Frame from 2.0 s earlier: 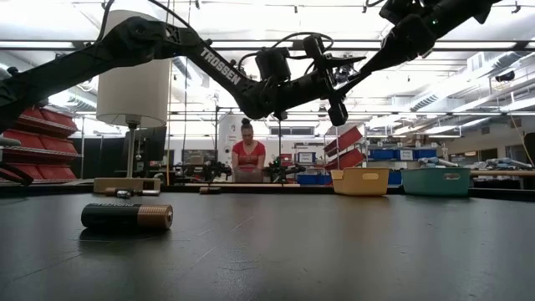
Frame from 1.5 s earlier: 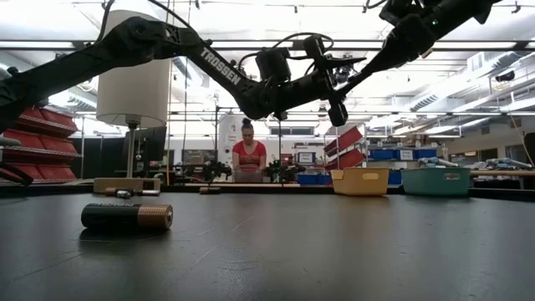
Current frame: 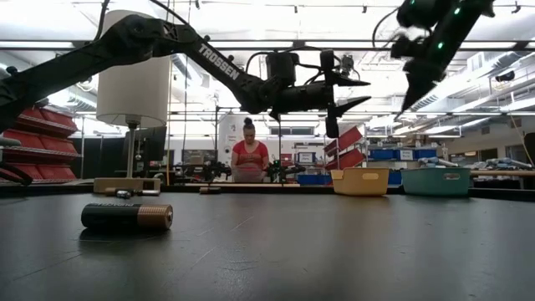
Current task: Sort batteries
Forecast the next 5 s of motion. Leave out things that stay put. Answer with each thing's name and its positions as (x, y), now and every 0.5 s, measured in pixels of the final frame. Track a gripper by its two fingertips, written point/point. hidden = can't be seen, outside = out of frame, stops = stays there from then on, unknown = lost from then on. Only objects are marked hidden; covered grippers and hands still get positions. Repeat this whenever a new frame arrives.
slim dark battery: (399, 115) (424, 144) hidden hidden hidden hidden hidden hidden hidden hidden hidden
left gripper: (371, 84)/(372, 97) (373, 77)/(374, 89) (373, 74)/(374, 87) (336, 96)/(331, 104) (282, 116)/(276, 120) (241, 146)/(233, 150) (230, 164)/(222, 167) (229, 161)/(222, 163) (224, 170)/(215, 171) (218, 182)/(206, 182) (213, 188)/(203, 189)
right gripper: (400, 110)/(403, 112) (423, 140)/(426, 141) (422, 141)/(426, 143) (378, 106)/(383, 111) (340, 91)/(344, 98) (318, 79)/(320, 88) (311, 71)/(313, 81) (309, 67)/(311, 78) (308, 65)/(311, 76) (308, 63)/(311, 74) (308, 59)/(310, 70)

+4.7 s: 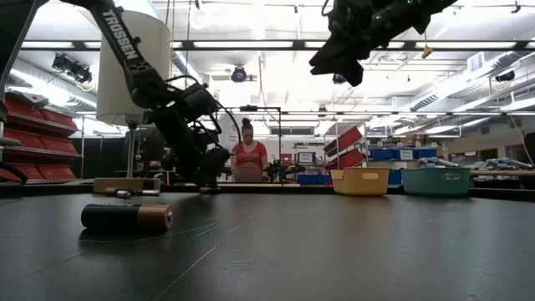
black and copper battery: (210, 191) (211, 191) (224, 181) (255, 156) (280, 128) (292, 105) (296, 96) (304, 103) (330, 124) (364, 153) hidden
left gripper: (216, 186)/(202, 186) (212, 190)/(204, 190) (222, 181)/(217, 183) (251, 156)/(248, 159) (278, 128)/(274, 133) (294, 102)/(289, 109) (298, 90)/(293, 99) (297, 91)/(293, 100) (295, 92)/(291, 102) (293, 85)/(288, 100) (236, 100)/(229, 111)
right gripper: (308, 63)/(311, 74) (308, 57)/(310, 68) (309, 68)/(310, 79) (312, 105)/(313, 115) (313, 125)/(316, 134) (304, 114)/(308, 123) (292, 99)/(296, 109) (301, 105)/(303, 115) (328, 126)/(329, 134) (362, 151)/(365, 153) (334, 113)/(339, 118)

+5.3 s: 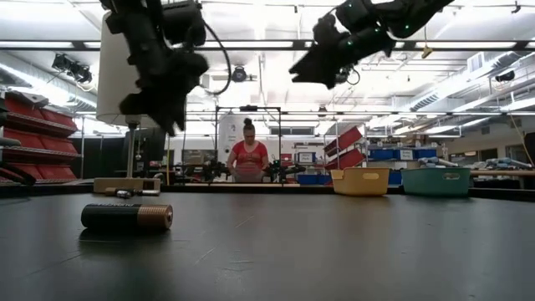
slim black and silver battery: (147, 193) (147, 193) (147, 193) (147, 193) (147, 193) (145, 193) (164, 195) (174, 197) (154, 197) (147, 197) (152, 197)
black and copper battery: (120, 191) (120, 191) (120, 191) (120, 191) (120, 191) (113, 192) (96, 193) (81, 193) stops
left gripper: (183, 130)/(174, 137) (153, 164)/(146, 168) (150, 166)/(144, 169) (149, 177)/(142, 179) (148, 192)/(142, 195) (151, 196)/(146, 198) (194, 161)/(190, 163) (211, 130)/(208, 132) (148, 125)/(138, 126) (149, 163)/(127, 165) (161, 186)/(142, 190)
right gripper: (289, 71)/(292, 81) (278, 53)/(278, 63) (274, 49)/(274, 60) (273, 48)/(273, 59) (273, 48)/(273, 59) (272, 47)/(272, 59) (307, 57)/(306, 71) (333, 65)/(332, 79) (326, 64)/(326, 75) (320, 58)/(320, 70) (317, 54)/(317, 67)

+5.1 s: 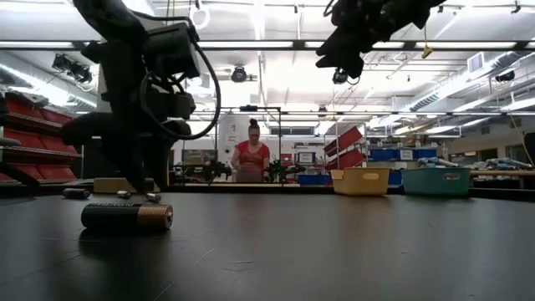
slim black and silver battery: (153, 197) (152, 198) (153, 199) (167, 199) (165, 200) (167, 199) stops
left gripper: (163, 191)/(145, 195) (157, 198)/(141, 201) (155, 200)/(146, 202) (196, 178)/(191, 180) (243, 139)/(239, 142) (222, 157)/(218, 161) (202, 150)/(197, 156) (168, 108)/(165, 116) (156, 68)/(155, 75) (160, 41)/(159, 48) (162, 30)/(161, 36)
right gripper: (316, 53)/(316, 66) (315, 52)/(315, 65) (314, 53)/(314, 66) (309, 47)/(309, 57) (321, 64)/(321, 74) (321, 62)/(321, 73) (306, 74)/(305, 86) (247, 96)/(248, 109) (181, 127)/(180, 140) (139, 164)/(134, 175) (149, 191)/(146, 200)

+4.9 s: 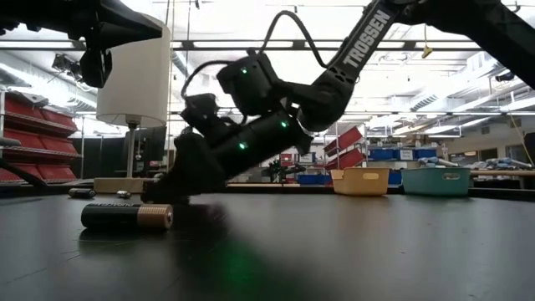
slim black and silver battery: (169, 199) (172, 199) (180, 198) (211, 163) (288, 140) (365, 144) hidden hidden hidden hidden hidden
left gripper: (162, 30)/(161, 36) (162, 30)/(161, 36) (166, 22)/(165, 27) (184, 41)/(181, 59) (185, 60)/(182, 74) (212, 64)/(207, 75) (233, 69)/(224, 82) (202, 53)/(196, 61) (186, 40)/(183, 47) outside (134, 87)/(122, 95)
right gripper: (145, 190)/(141, 200) (166, 195)/(163, 201) (172, 196)/(173, 201) (206, 161)/(208, 165) (285, 139)/(287, 143) (363, 145)/(367, 146) (411, 149)/(417, 149) (373, 118)/(378, 122) (312, 42)/(314, 50) (307, 2)/(307, 9) (315, 0)/(315, 5)

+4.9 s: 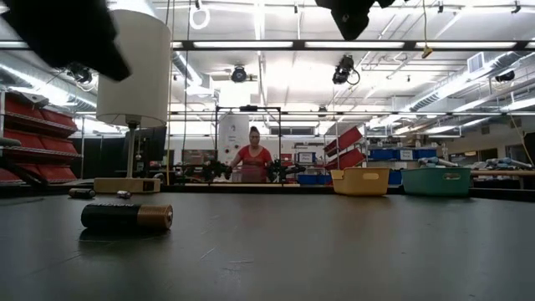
black and copper Duracell battery: (127, 217) (127, 217) (127, 217) (127, 217) (168, 195) (209, 174) (255, 148) (317, 105) (341, 116) (359, 128) hidden
left gripper: (131, 73)/(120, 80) (146, 142)/(134, 156) (160, 168)/(149, 179) (180, 171)/(170, 190) (209, 166)/(200, 181) (238, 161)/(231, 171) (273, 147)/(267, 155) (329, 103)/(324, 109) (349, 115)/(345, 120) (366, 127)/(359, 132) (369, 122)/(360, 131)
right gripper: (316, 0)/(316, 4) (309, 0)/(309, 7) (308, 0)/(308, 7) (309, 0)/(309, 7) (309, 8)/(309, 17) (309, 16)/(309, 28) (310, 23)/(310, 37) (312, 24)/(318, 35) (308, 18)/(315, 31) (308, 0)/(314, 0) outside

